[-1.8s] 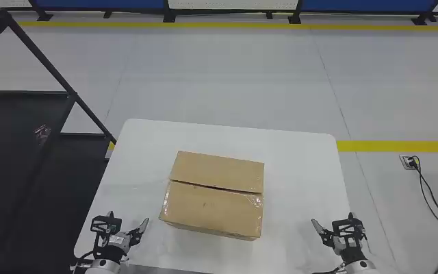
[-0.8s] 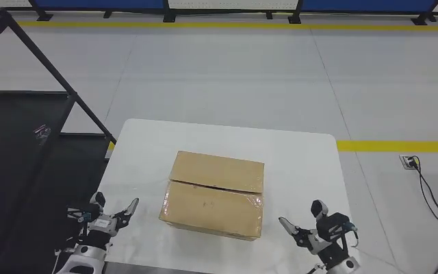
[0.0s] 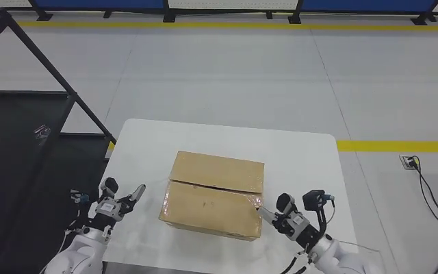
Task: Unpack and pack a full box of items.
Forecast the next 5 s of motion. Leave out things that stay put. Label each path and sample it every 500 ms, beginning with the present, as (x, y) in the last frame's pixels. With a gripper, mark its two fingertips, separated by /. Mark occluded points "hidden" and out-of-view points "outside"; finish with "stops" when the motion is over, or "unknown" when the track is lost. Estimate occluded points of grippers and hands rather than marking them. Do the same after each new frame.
robot's left gripper: (108, 180)/(145, 186) (115, 180)/(148, 186) (117, 177)/(150, 184) (138, 192)/(163, 225) (151, 208)/(171, 247) (152, 208)/(173, 246) (155, 210)/(177, 248) (156, 209)/(178, 247) (156, 207)/(178, 245) (157, 210)/(179, 248) (157, 211)/(180, 250)
robot's right gripper: (256, 211)/(281, 197) (255, 202)/(267, 194) (269, 220)/(261, 202) outside/(253, 243) (261, 220)/(263, 212) (249, 211)/(251, 215) (245, 175)/(247, 193) (245, 145)/(246, 162) (245, 144)/(246, 161) (240, 118)/(244, 141) (240, 122)/(249, 147)

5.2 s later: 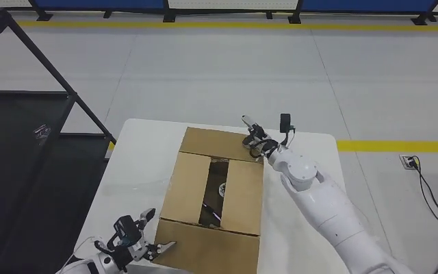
robot's left gripper: (150, 206)/(176, 243) (113, 199)/(148, 216) (136, 195)/(170, 210) (145, 194)/(179, 211) (128, 196)/(165, 215) (133, 207)/(170, 237) (111, 197)/(151, 211) (106, 194)/(144, 203) (96, 186)/(139, 199) (139, 181)/(183, 220) (188, 178)/(220, 216)
robot's right gripper: (244, 115)/(247, 138) (225, 150)/(225, 164) (209, 166)/(218, 178) (200, 169)/(219, 182) (191, 164)/(206, 180) (165, 157)/(177, 173) (159, 163)/(170, 171) (202, 146)/(201, 154) (229, 150)/(221, 155) (272, 154)/(258, 156) (297, 159)/(278, 161)

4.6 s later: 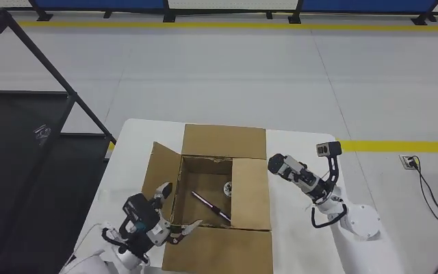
robot's left gripper: (165, 180)/(203, 221) (188, 179)/(220, 216) (202, 186)/(228, 207) (225, 195)/(242, 209) (238, 189)/(251, 206) (261, 182)/(277, 205) (281, 188)/(308, 210) (284, 182)/(312, 202) (225, 157)/(246, 186) (108, 175)/(111, 201) (113, 175)/(114, 200)
robot's right gripper: (287, 158)/(270, 159) (296, 159)/(278, 161) (315, 156)/(293, 158) (336, 161)/(308, 162) (345, 165)/(315, 165) (379, 171)/(340, 167) (414, 185)/(366, 175) (420, 182)/(368, 176) (358, 170)/(331, 158) (239, 185)/(262, 163) (221, 209)/(248, 173)

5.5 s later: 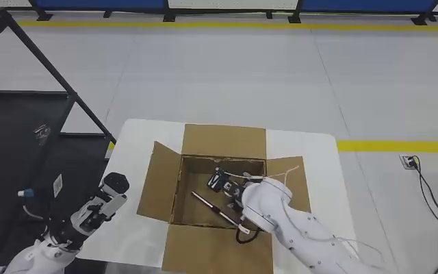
spray can: hidden hidden (252, 197) (285, 192) (318, 187) (325, 186) stops
robot's left gripper: (122, 175)/(123, 199) (122, 175)/(123, 199) (122, 175)/(123, 199) (122, 175)/(123, 199) (122, 175)/(123, 199) (122, 175)/(123, 199) (122, 175)/(123, 199) (110, 173)/(110, 193) stops
robot's right gripper: (228, 209)/(250, 175) (239, 208)/(250, 191) (247, 194)/(253, 185) (317, 169)/(330, 168) (327, 185)/(338, 185) (316, 185)/(346, 186) (317, 152)/(369, 159) (219, 197)/(251, 167) (212, 196)/(243, 176) (218, 189)/(233, 180) (240, 174)/(257, 166)

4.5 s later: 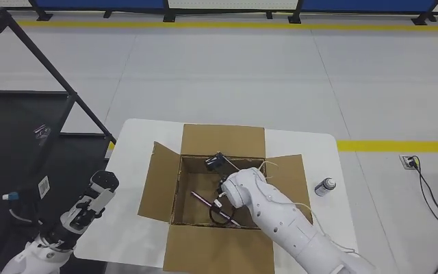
robot's left gripper: (110, 173)/(110, 193) (110, 173)/(110, 193) (110, 173)/(110, 193) (110, 173)/(110, 193) (110, 173)/(110, 193) (110, 173)/(110, 193) (102, 172)/(102, 190) (104, 172)/(104, 190) (110, 173)/(111, 192) (105, 174)/(106, 192) (98, 173)/(98, 192)
robot's right gripper: (218, 189)/(233, 180) (240, 174)/(257, 166) (323, 203)/(344, 204) (322, 212)/(340, 215) (317, 206)/(336, 209) (311, 205)/(342, 211) (315, 187)/(348, 197) (299, 234)/(318, 212) (275, 243)/(293, 223) (250, 226)/(275, 214) (238, 220)/(266, 210)

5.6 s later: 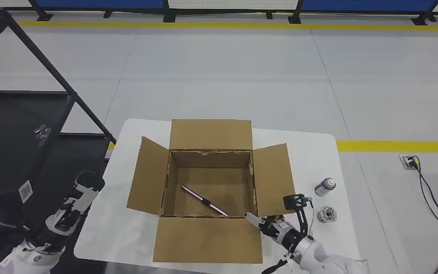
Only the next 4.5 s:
metal rod with black band: (206, 202) (206, 202) (206, 202) (206, 202) hidden hidden hidden hidden (207, 181) (294, 169)
robot's left gripper: (95, 174)/(93, 192) (96, 173)/(94, 193) (67, 184)/(56, 201) (61, 187)/(47, 204) (65, 185)/(51, 200) (63, 184)/(50, 198) (62, 184)/(49, 198) (65, 182)/(52, 198) (72, 181)/(62, 199) (79, 183)/(71, 202)
robot's right gripper: (245, 216)/(271, 211) (269, 199)/(310, 180) (184, 198)/(214, 165) (190, 209)/(213, 178) (195, 210)/(212, 190) (200, 208)/(209, 198) (204, 198)/(205, 197) (195, 185)/(196, 184) (202, 176)/(203, 175) (290, 170)/(292, 170)

